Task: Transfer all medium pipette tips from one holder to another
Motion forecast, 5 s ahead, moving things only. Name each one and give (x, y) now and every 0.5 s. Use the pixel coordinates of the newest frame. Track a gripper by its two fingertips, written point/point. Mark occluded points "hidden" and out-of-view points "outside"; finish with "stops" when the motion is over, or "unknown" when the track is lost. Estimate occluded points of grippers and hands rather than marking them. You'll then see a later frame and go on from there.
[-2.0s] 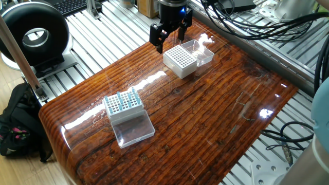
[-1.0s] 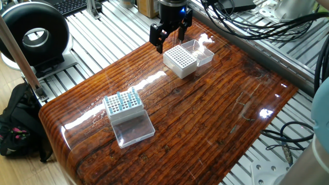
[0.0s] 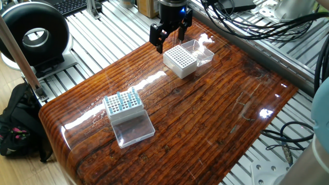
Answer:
gripper: (160, 52)/(179, 41) (168, 50)/(169, 50) (166, 51)/(166, 51) (165, 49)/(165, 49) (160, 47)/(161, 47) (162, 47)/(162, 47) (163, 51)/(163, 51) (157, 54)/(158, 54) (156, 56)/(156, 56) (157, 60)/(158, 60) (158, 64)/(158, 64)

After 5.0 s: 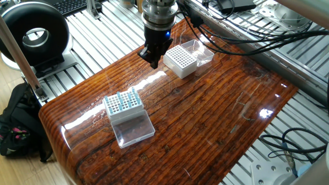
gripper: (154, 67)/(154, 67) (153, 68)/(153, 68) (161, 69)/(161, 69) (165, 69)/(165, 69) (159, 71)/(160, 70) (137, 72)/(139, 70) (117, 76)/(123, 71) (119, 75)/(125, 70) (128, 78)/(133, 73) (128, 81)/(134, 77) (127, 88)/(133, 84)

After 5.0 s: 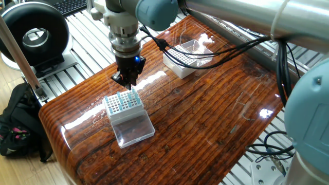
blue pipette tip: (134, 92) (134, 92) (134, 92) (134, 92) (134, 92) (135, 92) (135, 92) (137, 85) (151, 63) (172, 52) (178, 54)
gripper: (128, 89)/(134, 85) (130, 91)/(135, 87) (131, 91)/(135, 88) (132, 90)/(135, 88) (132, 90)/(134, 88) (131, 88)/(133, 86) (130, 82)/(132, 81) (132, 69)/(134, 68) (147, 55)/(148, 54) (170, 49)/(170, 48) (178, 52)/(179, 50)

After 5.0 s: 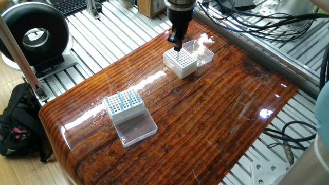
blue pipette tip: (178, 54) (179, 57) (179, 57) (178, 58) (193, 43) stops
gripper: (176, 50)/(177, 49) (178, 54)/(179, 53) (180, 49)/(181, 48) (191, 40)/(191, 39) (195, 36)/(196, 36) (193, 38)/(194, 37) (191, 40)/(192, 39) (191, 43)/(192, 42) (192, 46)/(193, 45) stops

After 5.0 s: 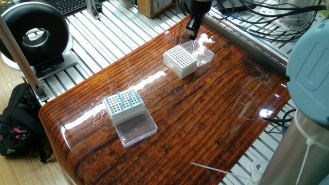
blue pipette tip: (193, 43) (193, 43) (193, 43) (194, 53) (194, 54) (194, 54) (194, 54) (194, 60) stops
gripper: (193, 48)/(193, 47) (193, 48)/(193, 47) (193, 49)/(194, 48) (194, 49)/(194, 48) (194, 50)/(195, 48) (194, 51)/(195, 49) (194, 52)/(196, 49) (193, 52)/(195, 48) (186, 52)/(189, 49) (169, 58)/(172, 55) (158, 65)/(161, 63)

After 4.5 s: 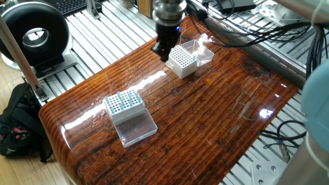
gripper: (164, 61)/(167, 59) (154, 68)/(157, 66) (154, 70)/(157, 68) (156, 71)/(158, 68) (141, 78)/(144, 75) (127, 88)/(131, 83) (120, 88)/(126, 83) (123, 89)/(128, 84) (124, 93)/(129, 88) (126, 96)/(131, 91) (126, 96)/(130, 92)

